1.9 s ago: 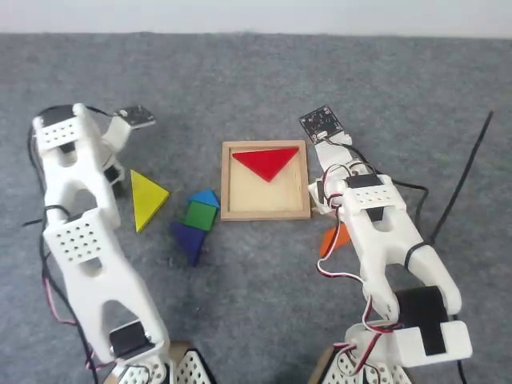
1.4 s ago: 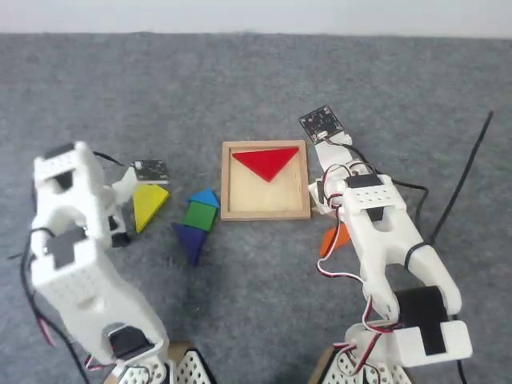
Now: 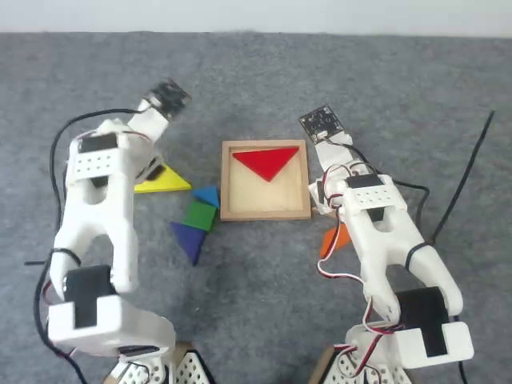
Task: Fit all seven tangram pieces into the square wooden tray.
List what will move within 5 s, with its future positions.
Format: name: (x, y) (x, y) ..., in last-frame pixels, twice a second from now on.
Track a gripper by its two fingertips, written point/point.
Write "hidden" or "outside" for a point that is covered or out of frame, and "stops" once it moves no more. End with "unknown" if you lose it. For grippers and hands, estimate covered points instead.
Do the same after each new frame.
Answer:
large yellow triangle: (160, 180) (160, 179) (158, 174) (159, 170) (159, 170) (159, 169) (161, 156) (181, 133) (212, 138) (231, 166) (250, 194)
left gripper: (155, 177)/(141, 166) (154, 196)/(149, 160) (158, 189)/(153, 152) (162, 186)/(158, 149) (162, 186)/(158, 149) (162, 185)/(157, 149) (165, 173)/(157, 138) (184, 151)/(173, 117) (210, 155)/(206, 122) (223, 181)/(232, 150) (237, 207)/(258, 178)
right gripper: (330, 206)/(338, 202) (330, 206)/(338, 202) (330, 206)/(338, 202) (330, 206)/(338, 202) (330, 206)/(338, 202) (330, 206)/(338, 202) (330, 206)/(338, 202) (341, 202)/(349, 198) (357, 195)/(365, 193) (359, 194)/(367, 192) (362, 193)/(370, 191)

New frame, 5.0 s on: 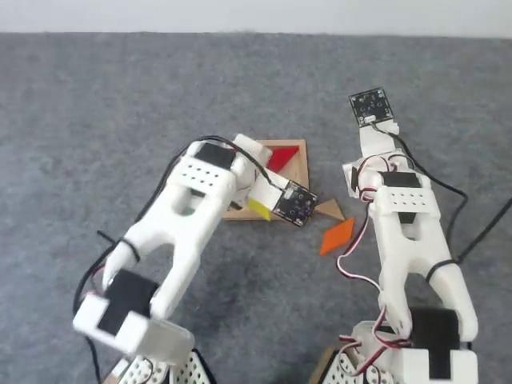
large yellow triangle: (250, 194) (253, 186) (252, 191) (251, 194) (251, 194) (251, 194) (252, 192) (254, 192) (254, 191) (249, 189) (242, 184)
left gripper: (237, 207)/(258, 178) (242, 199)/(262, 168) (238, 202)/(253, 166) (234, 192)/(226, 160) (209, 189)/(189, 178) (212, 196)/(200, 193) (226, 187)/(217, 185) (229, 174)/(220, 173) (220, 165)/(212, 164) (179, 166)/(169, 166) (154, 166)/(144, 168)
right gripper: (362, 193)/(370, 191) (364, 193)/(372, 191) (364, 193)/(372, 191) (364, 193)/(372, 191) (359, 192)/(367, 189) (337, 196)/(345, 193) (328, 199)/(336, 196) (325, 200)/(333, 196) (316, 202)/(324, 197) (282, 206)/(289, 201) (254, 203)/(261, 198)

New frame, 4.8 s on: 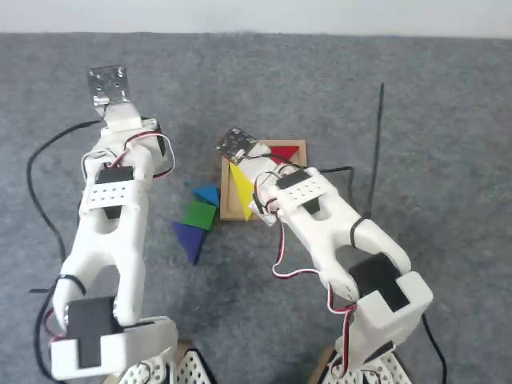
left gripper: (154, 166)/(144, 168) (154, 166)/(144, 168) (154, 166)/(144, 168) (154, 166)/(144, 168) (155, 168)/(145, 169) (158, 172)/(149, 173) (162, 176)/(152, 177) (162, 204)/(152, 203) (162, 226)/(152, 223) stops
right gripper: (261, 208)/(267, 202) (258, 197)/(264, 192) (256, 185)/(262, 179) (262, 178)/(269, 172) (283, 183)/(289, 177) (309, 197)/(316, 192) (336, 212)/(342, 206) (331, 215)/(338, 204) (327, 219)/(334, 201) stops

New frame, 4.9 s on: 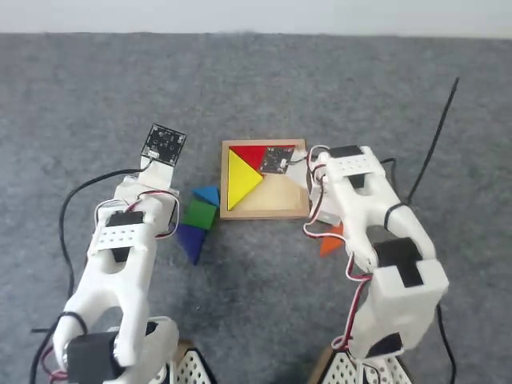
left gripper: (162, 226)/(152, 223) (162, 226)/(152, 223) (162, 226)/(152, 223) (162, 226)/(152, 223) (162, 226)/(152, 223) (157, 226)/(148, 224) (147, 226)/(137, 225) (141, 226)/(131, 226) stops
right gripper: (327, 223)/(333, 198) (327, 219)/(333, 200) (327, 217)/(334, 200) (329, 214)/(335, 197) (334, 202)/(341, 186) (322, 197)/(329, 182) (285, 204)/(288, 189) (266, 203)/(269, 187) (269, 203)/(273, 188) (259, 207)/(263, 193) (272, 195)/(277, 182)

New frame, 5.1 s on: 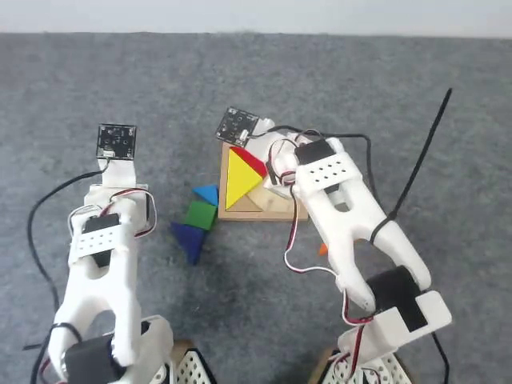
small light blue triangle: (209, 195) (209, 195) (209, 195) (209, 195) (209, 195) (209, 195) (209, 195) (209, 195) (209, 195) hidden (194, 189)
left gripper: (141, 226)/(131, 226) (141, 226)/(131, 226) (141, 226)/(131, 226) (141, 226)/(131, 226) (141, 226)/(131, 226) (141, 226)/(131, 226) (143, 225)/(133, 225) (146, 225)/(137, 224) (150, 225)/(140, 225) (202, 208)/(189, 205) (207, 201)/(185, 201)
right gripper: (276, 191)/(282, 179) (262, 213)/(266, 201) (271, 202)/(277, 190) (298, 172)/(305, 162) (399, 171)/(409, 163) (387, 197)/(396, 188) (357, 217)/(365, 207) (329, 233)/(336, 222) (331, 244)/(337, 230) (338, 231)/(348, 222) (339, 231)/(349, 221)

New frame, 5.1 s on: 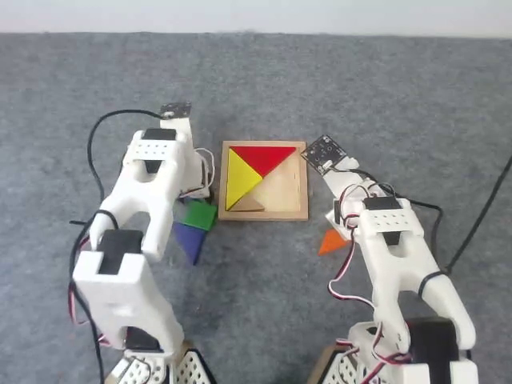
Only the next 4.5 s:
small light blue triangle: (194, 189) (194, 186) (194, 185) (194, 185) (194, 185) (196, 172) (198, 154) stops
green square: (201, 216) (199, 225) (199, 230) (199, 229) (199, 228) (201, 220) (203, 210) stops
dark blue triangle: (190, 240) (186, 250) (184, 256) (182, 255) (181, 254) (177, 260) (171, 268) (171, 268) (170, 268) (165, 259)
left gripper: (208, 200)/(184, 200) (204, 216)/(178, 217) (202, 229)/(174, 230) (202, 238)/(175, 238) (202, 246)/(176, 245) (196, 247)/(173, 246) (184, 245)/(164, 243) (175, 269)/(154, 254) (181, 281)/(155, 256) (184, 261)/(154, 244)

